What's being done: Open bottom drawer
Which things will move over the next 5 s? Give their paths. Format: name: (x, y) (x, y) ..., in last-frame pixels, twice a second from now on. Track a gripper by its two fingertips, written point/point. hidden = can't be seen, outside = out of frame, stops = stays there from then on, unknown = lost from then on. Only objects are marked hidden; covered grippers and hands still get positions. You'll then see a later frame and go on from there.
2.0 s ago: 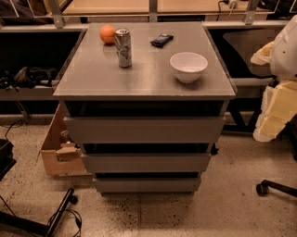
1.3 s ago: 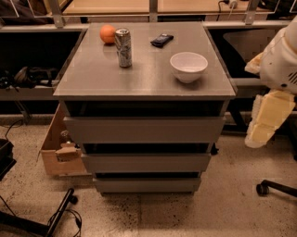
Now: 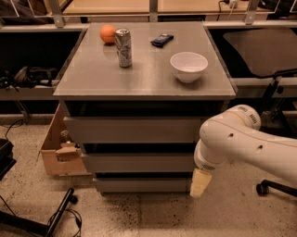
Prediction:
robot gripper with yellow fingers: (195, 196)/(194, 189) (192, 197)/(190, 190) (184, 201)/(183, 193) (173, 207)/(173, 197) (162, 213)/(163, 202) (161, 210)/(162, 197) (161, 210)/(161, 195) (158, 217)/(159, 200) (156, 225)/(157, 204) (155, 218)/(156, 196) (155, 214)/(157, 192)

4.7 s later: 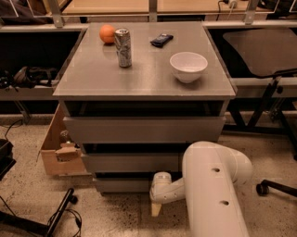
robot gripper with yellow fingers: (155, 216)/(156, 193) (156, 214)/(157, 191) (157, 212)/(158, 188) (155, 211)/(157, 187) (152, 208)/(153, 184) (152, 199)/(153, 184) (152, 190)/(153, 184) (153, 190)/(153, 186) (153, 191)/(154, 187) (153, 194)/(154, 187) (153, 204)/(154, 185)

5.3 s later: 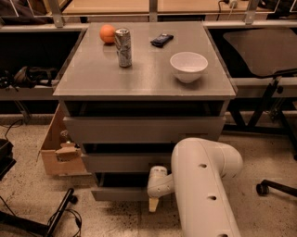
grey drawer: (147, 190) (147, 190) (147, 191) (147, 194) (147, 196) (147, 198) (147, 200) (147, 201) stops
robot gripper with yellow fingers: (152, 211)/(154, 185) (152, 213)/(154, 186) (157, 215)/(158, 193) (162, 217)/(162, 201) (164, 217)/(164, 206) (165, 218)/(165, 210) (166, 219)/(166, 212) (167, 222)/(167, 215) (170, 226)/(170, 218) stops

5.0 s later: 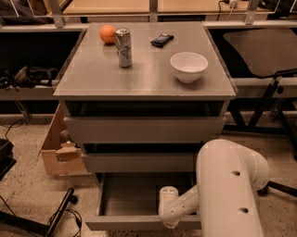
grey drawer: (147, 202) (147, 203) (147, 203) (147, 203) (147, 203) (147, 204) (147, 205) (147, 207) (147, 208) stops
robot gripper with yellow fingers: (171, 227)/(170, 220) (172, 228)/(171, 221) (172, 228)/(171, 221) (171, 233)/(171, 220) (171, 235)/(171, 218) (173, 235)/(173, 220) (180, 235)/(179, 227) (181, 235)/(180, 232) (181, 235)/(181, 235) (182, 235)/(181, 235) (182, 235)/(181, 235)

